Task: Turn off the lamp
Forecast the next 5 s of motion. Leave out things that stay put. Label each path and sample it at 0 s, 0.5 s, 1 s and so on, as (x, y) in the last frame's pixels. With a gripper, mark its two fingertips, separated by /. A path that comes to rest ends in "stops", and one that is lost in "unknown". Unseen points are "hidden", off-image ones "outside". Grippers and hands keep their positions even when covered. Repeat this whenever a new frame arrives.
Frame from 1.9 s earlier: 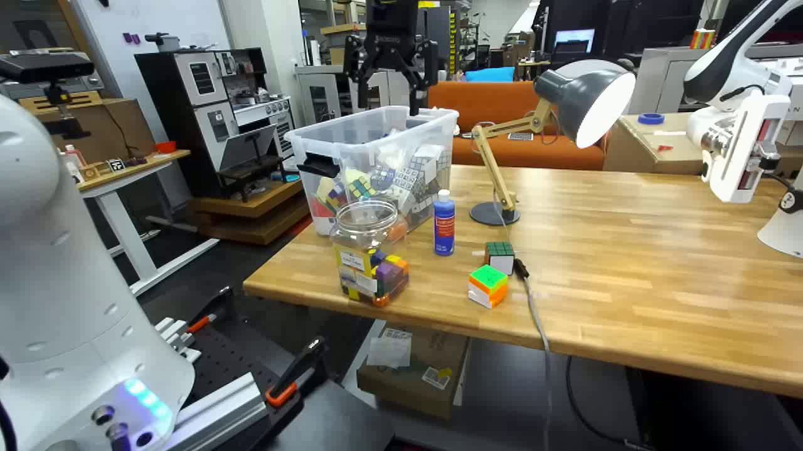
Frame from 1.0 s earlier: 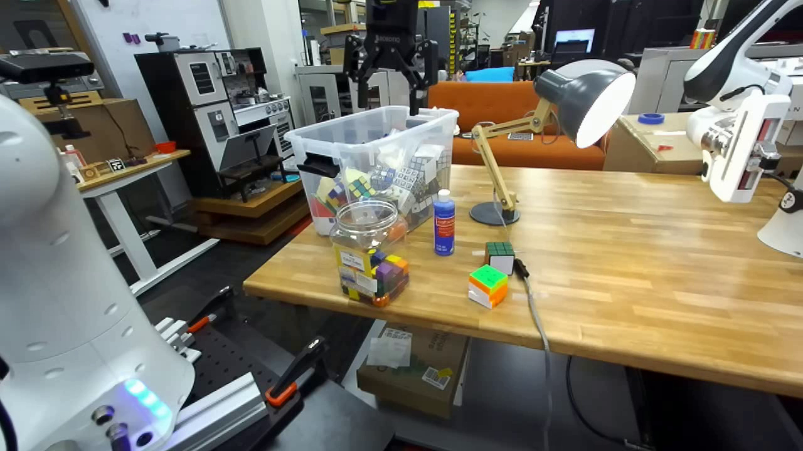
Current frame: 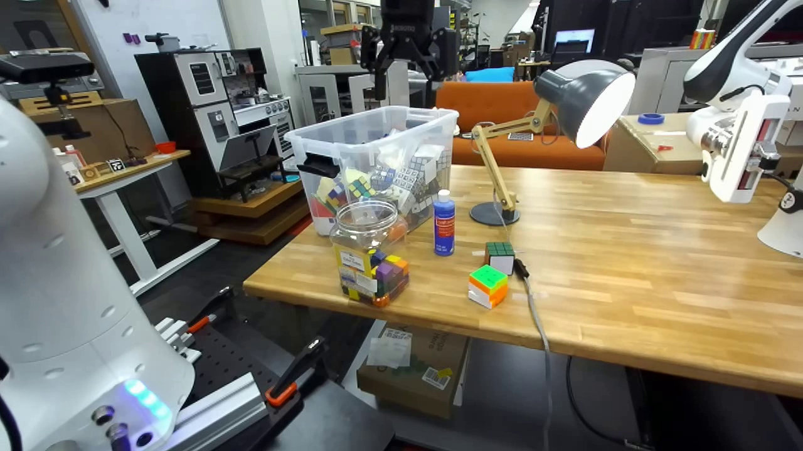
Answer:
gripper: (430, 106)/(384, 100) (451, 108)/(404, 103) (449, 116)/(404, 109) (470, 155)/(430, 143) (493, 164)/(455, 153) (494, 164)/(457, 153) (513, 186)/(481, 172) (529, 207)/(500, 193) (531, 207)/(502, 192) (530, 216)/(504, 199) (539, 232)/(516, 214)

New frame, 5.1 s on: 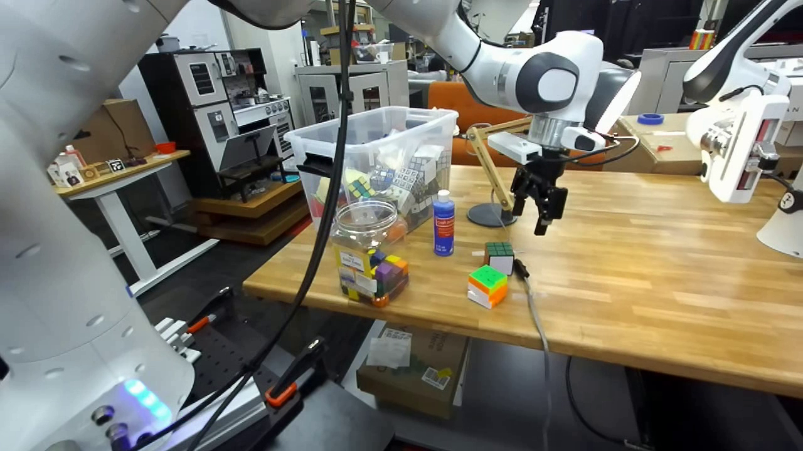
gripper: (540, 234)/(518, 217) (540, 236)/(519, 219) (540, 236)/(518, 219) (536, 237)/(515, 219) (533, 243)/(515, 225) (530, 242)/(522, 232) (532, 244)/(532, 244) (533, 253)/(532, 253) (531, 258)/(531, 258) (524, 264)/(524, 264) (525, 265)/(524, 264)

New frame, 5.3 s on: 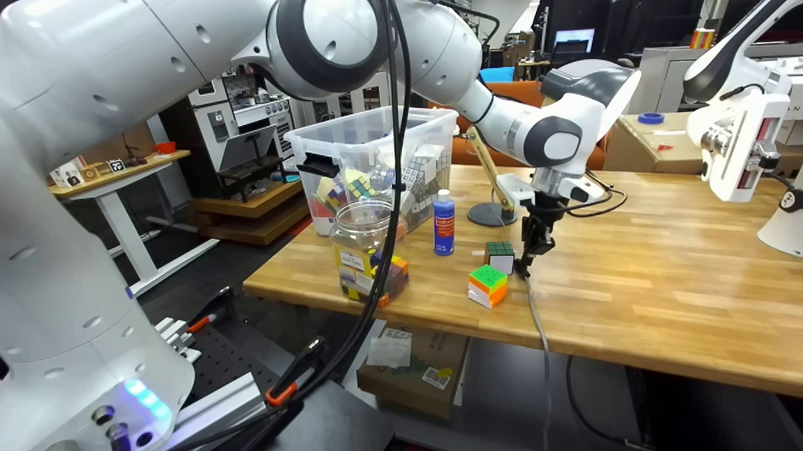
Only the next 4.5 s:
gripper: (526, 265)/(526, 265) (527, 266)/(527, 266) (525, 266)/(524, 266) (520, 267)/(520, 267) (520, 268)/(519, 268) (514, 274)/(514, 274) (503, 290)/(503, 290) (522, 264)/(522, 264) (519, 220)/(519, 219) (469, 195)/(469, 195)

